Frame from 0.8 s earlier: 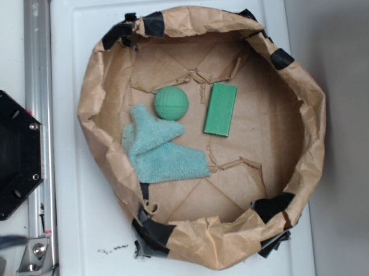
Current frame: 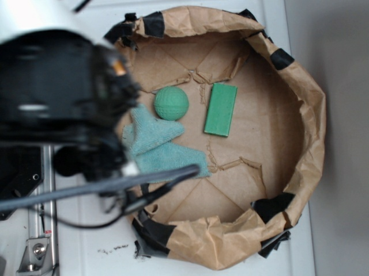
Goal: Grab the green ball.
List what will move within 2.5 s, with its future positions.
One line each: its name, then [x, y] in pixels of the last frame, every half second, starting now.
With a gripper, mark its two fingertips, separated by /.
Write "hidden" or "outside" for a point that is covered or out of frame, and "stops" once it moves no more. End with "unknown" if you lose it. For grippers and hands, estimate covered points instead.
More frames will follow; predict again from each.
green ball: [171, 103] hidden hidden [178, 114] [182, 113] [179, 118]
robot's right gripper: [89, 102]/[121, 172] [151, 100]/[185, 149] [152, 76]/[181, 120] [177, 78]/[190, 123] [195, 99]/[204, 139] [192, 107]/[197, 136]

